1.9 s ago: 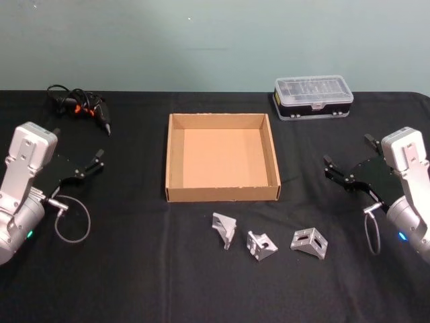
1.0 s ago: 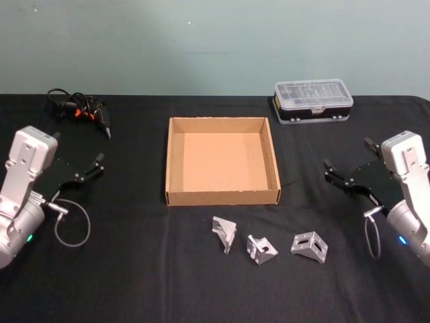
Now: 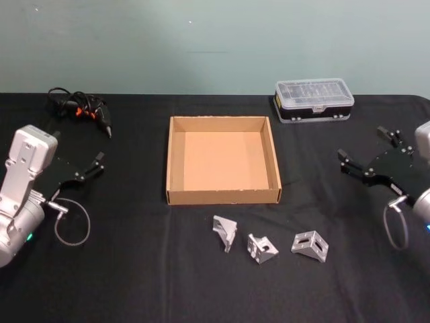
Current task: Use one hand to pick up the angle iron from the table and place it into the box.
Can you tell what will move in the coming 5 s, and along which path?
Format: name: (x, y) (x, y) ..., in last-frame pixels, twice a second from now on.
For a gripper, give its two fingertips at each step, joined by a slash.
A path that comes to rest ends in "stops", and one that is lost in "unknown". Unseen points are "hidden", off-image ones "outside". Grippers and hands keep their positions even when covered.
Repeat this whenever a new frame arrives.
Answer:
silver angle bracket: (310, 246) (310, 245) (310, 244) (310, 244) (310, 246) (310, 246) (309, 246) (308, 241) (305, 238) (303, 176) (272, 160)
robot's right gripper: (342, 152)/(380, 130) (334, 177)/(359, 146) (324, 233)/(338, 197) (315, 246)/(326, 210) (308, 259)/(316, 222) (303, 259)/(312, 222) (303, 256)/(312, 220) (301, 250)/(307, 226) (299, 242)/(303, 226) (297, 181)/(305, 165) (267, 129)/(276, 116)

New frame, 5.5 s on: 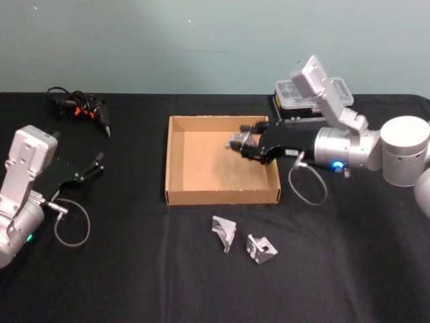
silver angle bracket: (242, 143) (241, 156) (240, 168) (240, 176) stops
silver angle bracket: (261, 249) (261, 248) (261, 246) (261, 246) (261, 246) (261, 246) (261, 247) (261, 248) (262, 246) (262, 244) (266, 229)
robot's right gripper: (235, 142)/(243, 129) (231, 165)/(238, 152) (237, 159)/(251, 136) (265, 156)/(292, 132) (259, 203)/(285, 176) (251, 244)/(274, 213) (248, 249)/(271, 219) (240, 254)/(262, 223) (242, 249)/(257, 226) (249, 235)/(253, 228) (251, 233)/(253, 230)

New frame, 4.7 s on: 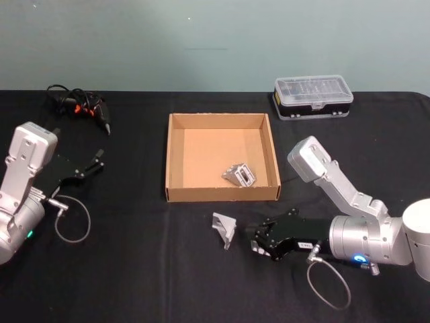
silver angle bracket: (263, 244) (268, 219) (264, 194) (256, 171) (248, 147) (243, 144) (236, 148) stops
robot's right gripper: (251, 234)/(252, 231) (255, 220)/(257, 217) (266, 158)/(268, 156) (256, 115)/(258, 113) (240, 116)/(241, 114) (236, 131)/(238, 129) (234, 131)/(244, 121) (243, 148)/(263, 123) (248, 190)/(268, 156) (235, 237)/(250, 199) (227, 251)/(240, 213)

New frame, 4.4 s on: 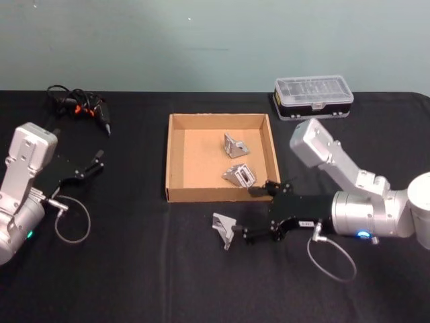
silver angle bracket: (225, 229) (225, 230) (225, 231) (225, 232) (225, 230) (224, 226) (223, 210) (219, 175) (214, 140) (207, 145) (208, 164)
robot's right gripper: (237, 230)/(253, 192) (228, 249)/(242, 211) (221, 253)/(235, 215) (219, 249)/(234, 212) (218, 246)/(232, 211) (219, 238)/(227, 218) (220, 222)/(228, 204) (218, 150)/(230, 133) (205, 136)/(218, 123) (196, 150)/(209, 137) (195, 157)/(208, 142)

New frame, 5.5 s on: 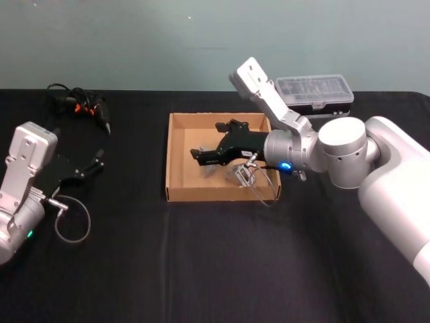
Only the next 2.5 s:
robot's right gripper: (195, 156)/(218, 130) (232, 131)/(261, 103) (276, 134)/(311, 107) (282, 137)/(318, 111) stops

